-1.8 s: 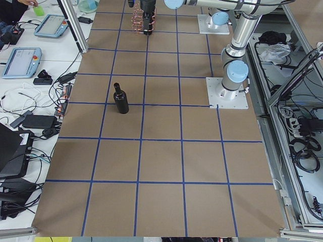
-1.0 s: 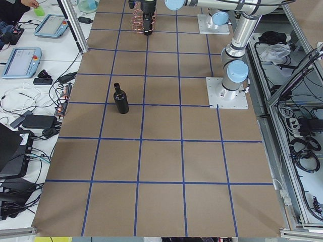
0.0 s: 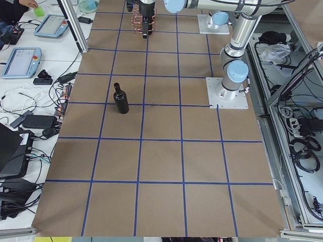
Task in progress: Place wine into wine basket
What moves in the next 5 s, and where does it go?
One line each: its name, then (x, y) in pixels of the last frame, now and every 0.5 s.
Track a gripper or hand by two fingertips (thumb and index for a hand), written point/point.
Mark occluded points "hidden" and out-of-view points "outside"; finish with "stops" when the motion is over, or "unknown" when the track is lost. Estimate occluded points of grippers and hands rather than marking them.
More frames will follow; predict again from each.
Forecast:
dark wine bottle: (121, 99) (121, 99) (121, 99) (121, 99) (121, 99) (121, 99) (121, 99) (120, 99) (122, 90) (126, 72) (138, 55)
robot's left gripper: (145, 39)/(146, 28) (140, 49)/(141, 38) (127, 69)/(129, 57) (115, 86)/(118, 73) (115, 93)/(117, 80) (115, 96)/(117, 84) (116, 95)/(117, 87) (118, 93)/(118, 89) (116, 90)/(117, 86) (122, 66)/(123, 61) (138, 44)/(138, 40)

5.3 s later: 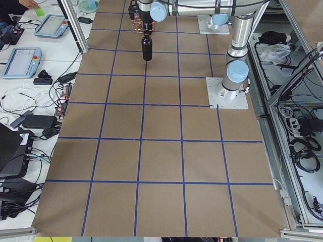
dark wine bottle: (147, 46) (153, 44) (158, 43) (159, 44) stops
robot's left gripper: (147, 37)/(146, 34) (153, 33)/(153, 30) (159, 35)/(159, 31) (160, 35)/(160, 31) (160, 32)/(159, 23) (152, 25)/(150, 15) (141, 40)/(139, 29) (140, 47)/(137, 36) (142, 52)/(138, 41) stops
robot's right gripper: outside outside outside outside outside outside outside outside (156, 11)/(158, 3) (155, 25)/(157, 17) (154, 29)/(157, 21)

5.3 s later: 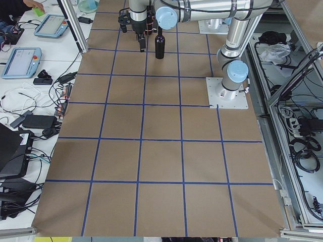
human hand: (35, 7)/(44, 12) (35, 7)/(44, 11) (35, 7)/(43, 9) stops
robot's left gripper: (142, 52)/(139, 41) (143, 52)/(139, 41) (143, 52)/(140, 41) (143, 52)/(140, 41) (143, 53)/(140, 42) (144, 52)/(140, 41) (144, 49)/(142, 39) (150, 42)/(148, 32) (152, 44)/(151, 34) (151, 42)/(149, 33) (151, 40)/(149, 30)
robot's right gripper: (157, 32)/(159, 24) (160, 36)/(161, 28) (161, 36)/(162, 28) (161, 36)/(161, 28) (161, 35)/(161, 31) (160, 28)/(161, 25) outside outside outside outside outside

